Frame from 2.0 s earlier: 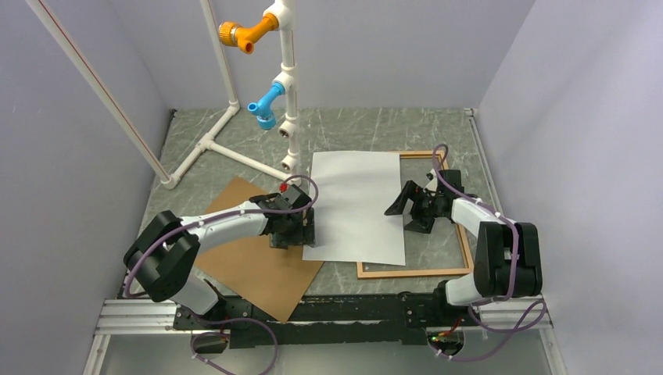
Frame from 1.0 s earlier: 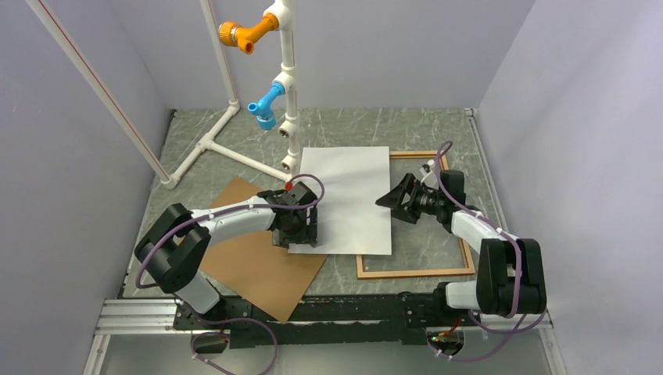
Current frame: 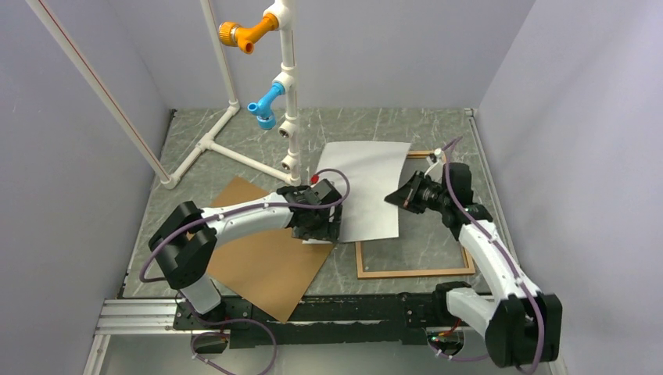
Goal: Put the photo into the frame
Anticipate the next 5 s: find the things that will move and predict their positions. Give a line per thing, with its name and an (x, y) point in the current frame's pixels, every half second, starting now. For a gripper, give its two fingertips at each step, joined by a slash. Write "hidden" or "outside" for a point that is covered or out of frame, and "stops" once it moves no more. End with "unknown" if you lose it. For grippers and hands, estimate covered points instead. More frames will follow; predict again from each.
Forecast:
white photo sheet: (358, 193) (455, 172) (452, 195) (432, 188) (412, 180) (392, 171) (381, 177) (369, 206) (368, 216) (374, 214) (382, 209)
wooden picture frame: (408, 214) (408, 214) (408, 214) (404, 216) (399, 217) stops
robot's left gripper: (309, 239)/(335, 241) (329, 242)/(354, 246) (347, 247)/(364, 250) (346, 248)/(351, 248) (331, 248)/(345, 249) (326, 228)/(351, 229) (297, 225)/(323, 222) (291, 225)/(317, 220) (296, 232)/(322, 229) (300, 241)/(326, 238) (299, 240)/(326, 237)
robot's right gripper: (386, 198)/(386, 198) (435, 177)/(435, 177) (444, 182)/(444, 182) (439, 182)/(439, 182) (423, 177)/(424, 177) (409, 152)/(409, 152) (401, 179)/(401, 179) (399, 220)/(400, 220) (408, 227)/(409, 227) (416, 228)/(416, 228) (423, 223)/(423, 224)

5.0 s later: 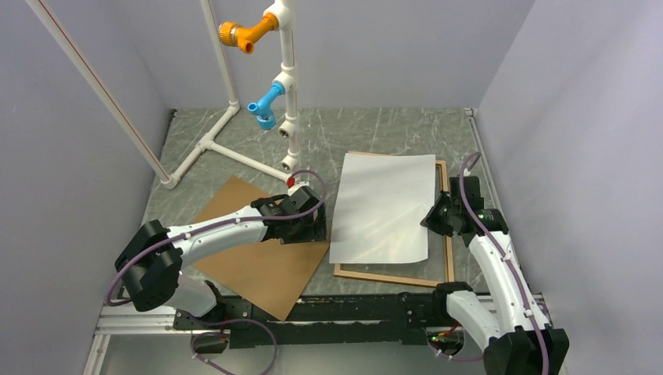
white photo sheet: (382, 208) (387, 206) (390, 207) (391, 212) (394, 213) (397, 212) (395, 211) stops
robot's left gripper: (299, 240)/(326, 237) (301, 239)/(327, 237) (301, 240)/(327, 238) (301, 240)/(327, 238) (301, 241)/(328, 239) (301, 241)/(328, 239) (302, 240)/(329, 238) (302, 240)/(328, 239) (301, 240)/(328, 239) (305, 236)/(331, 235) (314, 232)/(338, 231)
robot's right gripper: (423, 222)/(424, 223) (428, 218)/(428, 218) (426, 221)/(427, 221) (433, 223)/(434, 223) (439, 221)/(439, 221) (441, 217)/(441, 217) (434, 217)/(434, 217) (423, 220)/(431, 224) (421, 221)/(428, 225) (412, 214)/(434, 226) (413, 205)/(440, 219)

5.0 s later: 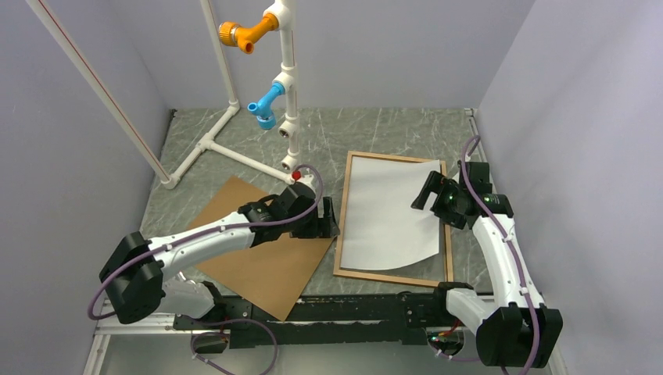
white photo sheet: (392, 214) (395, 215) (398, 216) (404, 216) stops
robot's left gripper: (314, 232)/(339, 232) (316, 243)/(340, 242) (332, 250)/(352, 250) (349, 256)/(370, 256) (344, 243)/(366, 244) (307, 225)/(331, 224) (262, 248)/(291, 240) (242, 287)/(270, 272) (240, 296)/(268, 279) stops
robot's right gripper: (414, 205)/(440, 218) (420, 202)/(447, 217) (418, 203)/(445, 217) (417, 203)/(444, 217) (410, 206)/(436, 220) (375, 218)/(401, 225) (324, 220)/(351, 220) (308, 224)/(334, 222) (304, 223)/(329, 221) (302, 223)/(326, 222) (306, 228)/(329, 227)

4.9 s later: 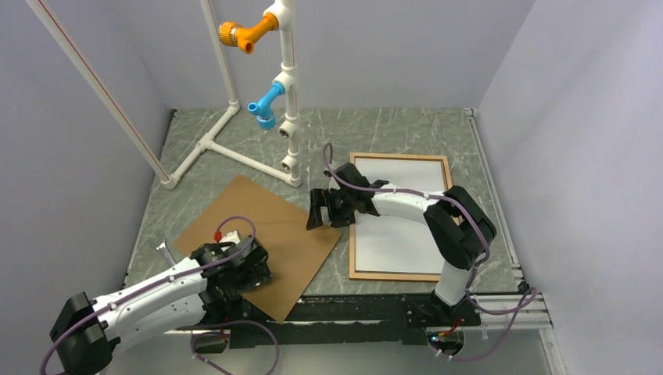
brown backing board: (260, 246) (265, 242) (280, 247) (281, 248) (281, 248) (281, 248) (277, 245) (271, 241) (286, 243) (320, 243) (354, 227)
robot's left gripper: (240, 295)/(268, 281) (260, 291)/(288, 280) (277, 293)/(306, 287) (272, 295)/(300, 286) (268, 297)/(297, 288) (266, 296)/(295, 287) (261, 296)/(290, 287) (256, 292)/(285, 282) (257, 287)/(285, 276) (258, 285)/(286, 274) (268, 278)/(297, 269)
robot's right gripper: (306, 228)/(328, 227) (312, 228)/(334, 226) (331, 250)/(354, 248) (340, 250)/(366, 248) (322, 209)/(342, 209) (308, 220)/(318, 221) (306, 217)/(307, 217) (291, 209)/(291, 209) (300, 213)/(301, 213) (332, 218)/(332, 218) (372, 213)/(372, 213)

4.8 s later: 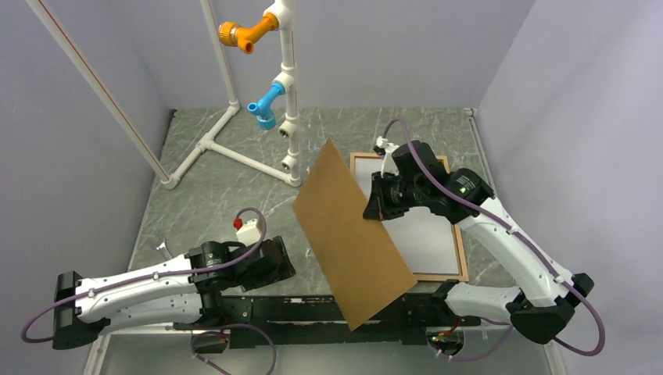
brown backing board: (352, 234) (357, 213) (350, 203) (343, 203) (336, 205) (325, 205) (319, 207) stops
robot's left gripper: (265, 280)/(293, 271) (272, 274)/(301, 266) (272, 273)/(302, 266) (272, 271)/(301, 264) (276, 261)/(304, 254) (269, 210)/(293, 202) (287, 203)/(313, 195) (290, 189)/(316, 182) (297, 188)/(318, 183) (314, 186)/(321, 185) (308, 186)/(308, 186)
robot's right gripper: (364, 215)/(365, 215) (375, 196)/(375, 196) (362, 188)/(363, 188) (337, 187)/(346, 186) (314, 190)/(340, 187) (304, 203)/(328, 200) (306, 211)/(328, 208) (332, 208)/(354, 207) (342, 214)/(364, 216) (346, 219)/(368, 222) (348, 221)/(370, 224)

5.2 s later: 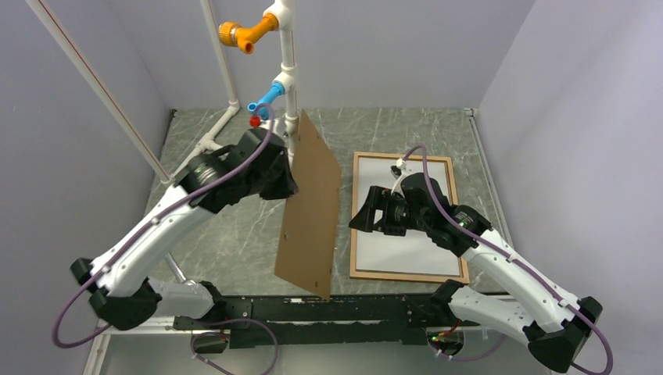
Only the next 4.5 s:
brown backing board: (309, 206) (312, 207) (327, 211) (333, 207) (341, 206) (349, 203) (356, 198) (364, 200) (386, 193) (409, 201)
robot's left gripper: (297, 188)/(297, 188) (281, 197)/(281, 197) (293, 198)/(293, 198) (292, 193)/(292, 193) (300, 188)/(300, 188) (298, 189)/(298, 189) (285, 211)/(303, 203) (278, 216)/(299, 209) (282, 218)/(303, 212) (311, 237)/(332, 236)
robot's right gripper: (351, 223)/(373, 226) (363, 226)/(383, 233) (371, 218)/(378, 226) (383, 212)/(383, 215) (389, 207)/(387, 209) (387, 213)/(387, 213) (391, 205)/(391, 205) (397, 205)/(397, 205) (414, 198)/(415, 198) (428, 203)/(429, 203)

